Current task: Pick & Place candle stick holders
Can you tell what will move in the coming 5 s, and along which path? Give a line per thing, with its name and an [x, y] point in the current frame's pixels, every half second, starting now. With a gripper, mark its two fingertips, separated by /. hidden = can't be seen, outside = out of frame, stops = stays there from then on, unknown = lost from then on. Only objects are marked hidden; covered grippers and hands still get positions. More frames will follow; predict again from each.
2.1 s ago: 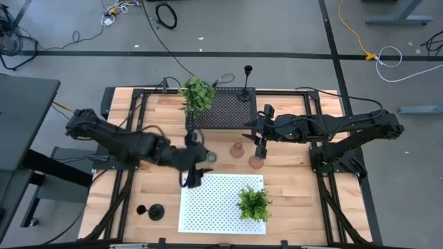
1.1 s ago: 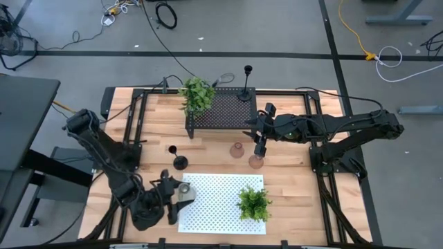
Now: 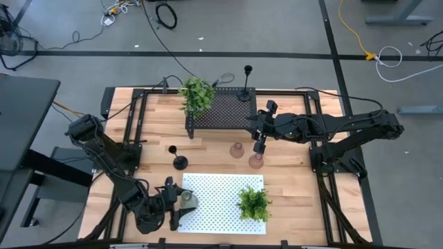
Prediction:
green glass candle holder: [188, 201] [189, 208] [190, 214] [190, 219] stops
robot's left gripper: [193, 193]/[196, 207] [196, 203]/[196, 218] [195, 208]/[194, 224] [199, 212]/[197, 228] [198, 212]/[197, 228] [199, 210]/[197, 229] [199, 210]/[197, 228] [199, 211]/[196, 229] [198, 213]/[194, 233] [193, 209]/[189, 231] [164, 191]/[164, 212]

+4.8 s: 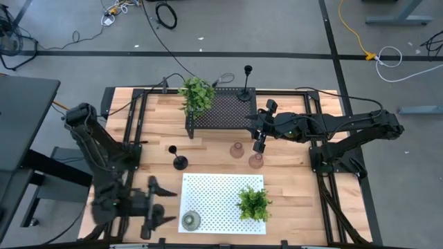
robot's left gripper: [177, 195]/[176, 217] [154, 196]/[153, 218] [154, 203]/[154, 220] [153, 205]/[153, 219] [150, 197]/[150, 209] [147, 206]/[146, 212] [153, 205]/[153, 209] [158, 201]/[157, 213] [158, 208]/[156, 219] [156, 209]/[155, 217] [157, 208]/[156, 214]

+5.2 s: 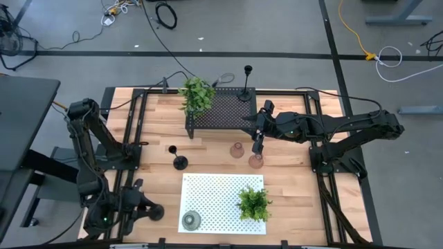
black metal candlestick holder: [151, 211] [154, 206] [160, 194] [167, 175] [179, 159] [197, 149] [213, 141] [220, 140] [221, 137] [223, 135] [227, 128]
robot's left gripper: [158, 206]/[157, 212] [159, 204]/[158, 210] [161, 195]/[161, 201] [165, 176]/[165, 183] [184, 148]/[184, 156] [206, 139]/[206, 145] [223, 132]/[223, 138] [230, 132]/[230, 138] [230, 132]/[230, 139] [227, 132]/[226, 139] [215, 133]/[214, 141]
robot's right gripper: [239, 128]/[242, 119] [239, 128]/[242, 119] [240, 128]/[242, 119] [239, 135]/[240, 126] [237, 137]/[238, 128] [228, 144]/[227, 134] [219, 146]/[219, 136] [215, 142]/[215, 133] [215, 138]/[215, 138] [216, 136]/[216, 136] [221, 125]/[221, 125]

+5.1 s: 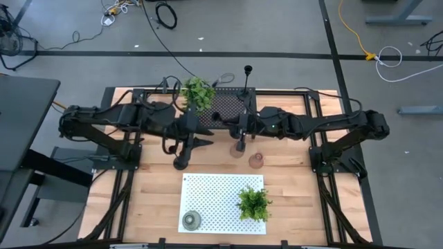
black metal candlestick holder: [228, 126] [238, 118] [247, 109] [251, 104] [247, 103] [246, 100] stops
robot's right gripper: [221, 123]/[221, 123] [232, 114]/[232, 114] [246, 104]/[246, 104] [249, 98]/[249, 98] [245, 96]/[245, 96] [245, 94]/[245, 94] [244, 93]/[244, 93] [239, 94]/[239, 94] [243, 93]/[243, 93] stops

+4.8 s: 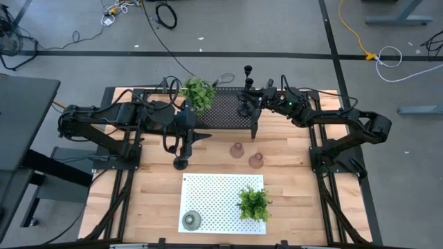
robot's left gripper: [211, 128]/[211, 135] [211, 128]/[211, 135] [211, 128]/[211, 135] [209, 128]/[209, 134] [192, 141]/[194, 147] [174, 151]/[176, 157] [166, 153]/[168, 158] [169, 156]/[172, 160] [172, 151]/[177, 155] [175, 148]/[179, 151] [176, 148]/[178, 148]
robot's right gripper: [242, 94]/[244, 91] [242, 94]/[244, 91] [243, 95]/[246, 89] [248, 98]/[252, 89] [258, 105]/[262, 96] stops

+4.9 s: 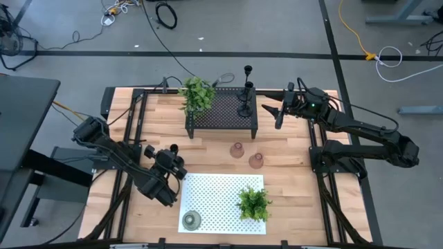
black metal candlestick holder: [176, 157] [177, 154] [180, 153] [182, 152] [199, 139] [211, 136] [218, 137] [224, 138] [225, 137] [226, 135] [227, 134]
robot's left gripper: [176, 148]/[177, 149] [176, 145]/[177, 146] [173, 148]/[174, 149] [179, 144]/[180, 145] [197, 130]/[198, 132] [210, 126]/[210, 127] [220, 127]/[221, 128] [224, 127]/[225, 129] stops
robot's right gripper: [261, 105]/[264, 96] [261, 105]/[264, 96] [261, 106]/[264, 96] [259, 119]/[259, 109] [256, 119]/[257, 110] [245, 130]/[244, 122] [230, 134]/[230, 126] [222, 136]/[222, 128] [222, 134]/[221, 127] [222, 130]/[222, 130] [222, 130]/[222, 130]

